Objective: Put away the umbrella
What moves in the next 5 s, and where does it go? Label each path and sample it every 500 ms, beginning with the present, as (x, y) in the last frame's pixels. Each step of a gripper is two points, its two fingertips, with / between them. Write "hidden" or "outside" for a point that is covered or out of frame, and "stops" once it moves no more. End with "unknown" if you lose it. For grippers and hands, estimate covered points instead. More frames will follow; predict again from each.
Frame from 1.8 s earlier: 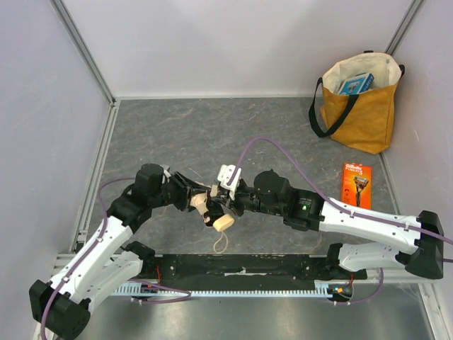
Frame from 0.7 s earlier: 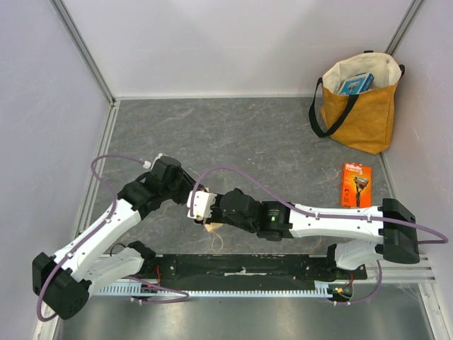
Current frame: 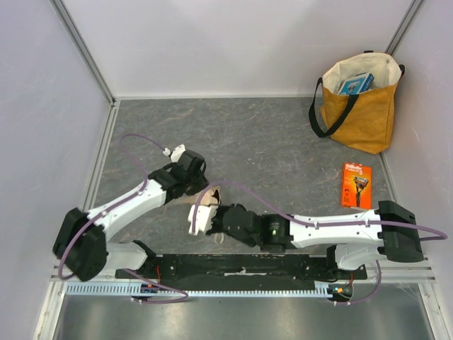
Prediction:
beige folding umbrella: (208, 203) (200, 207) (204, 185) (201, 178) (198, 175) (194, 169) (186, 155) (184, 146) (183, 141) (184, 141) (187, 137)
robot's left gripper: (200, 187)/(206, 183) (195, 188)/(201, 184) (205, 160)/(208, 160) (194, 157)/(196, 159) (187, 152)/(189, 156) (189, 151)/(191, 156) (179, 132)/(181, 134) (171, 127)/(172, 127) (171, 124)/(169, 124) (171, 124)/(169, 124) (176, 119)/(172, 119)
robot's right gripper: (203, 206)/(203, 206) (202, 185)/(206, 181) (227, 182)/(244, 169) (237, 180)/(253, 182) (230, 195)/(239, 179) (221, 176)/(221, 176) (174, 170)/(174, 170) (167, 192)/(167, 192) (187, 207)/(196, 201) (213, 204)/(228, 190) (214, 175)/(220, 188)

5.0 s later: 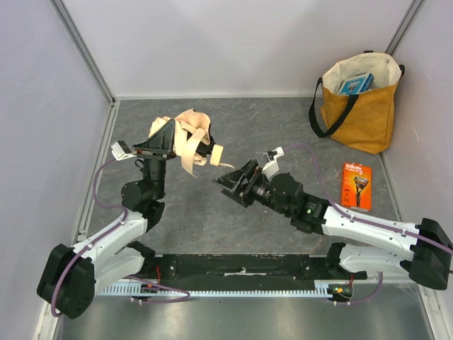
beige folding umbrella: (187, 137) (190, 137) (193, 137) (192, 137) (190, 137) (188, 141) (186, 155) (191, 171) (192, 183) (197, 193) (196, 203)
robot's left gripper: (175, 119)/(172, 119) (185, 121)/(182, 119) (185, 120)/(183, 119) (184, 119)/(181, 118) (181, 118)/(178, 118) (182, 120)/(176, 119) (183, 136)/(176, 133) (189, 159)/(187, 153) (186, 174)/(186, 168) (190, 181)/(192, 174) (196, 197)/(199, 190)
robot's right gripper: (213, 179)/(222, 189) (198, 181)/(200, 201) (201, 175)/(200, 195) (189, 167)/(188, 186) (182, 170)/(181, 174) (174, 155)/(174, 155) (181, 137)/(181, 137) (193, 145)/(193, 145) (197, 161)/(197, 161) (197, 172)/(197, 172) (199, 198)/(199, 198)

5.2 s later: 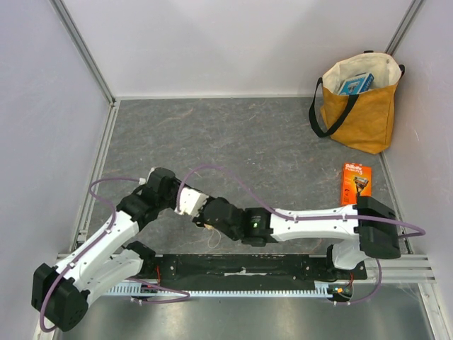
beige folding umbrella: (195, 206) (195, 215) (206, 210) (204, 208) (201, 207) (205, 205) (208, 204) (208, 200) (210, 199) (222, 171) (234, 144)
robot's left gripper: (195, 199)/(199, 192) (189, 210)/(194, 204) (197, 204)/(203, 199) (196, 202)/(202, 197) (197, 201)/(203, 198) (200, 193)/(206, 189) (201, 192)/(207, 188) (209, 181)/(213, 179) (217, 184)/(218, 186) (210, 183)/(212, 188) (172, 183)/(183, 179)
robot's right gripper: (197, 201)/(197, 201) (195, 213)/(195, 213) (207, 208)/(207, 208) (206, 208)/(206, 208) (204, 211)/(204, 211) (197, 235)/(196, 227) (208, 201)/(222, 185) (218, 211)/(231, 200) (208, 208)/(213, 203) (208, 205)/(208, 205) (236, 162)/(236, 162)

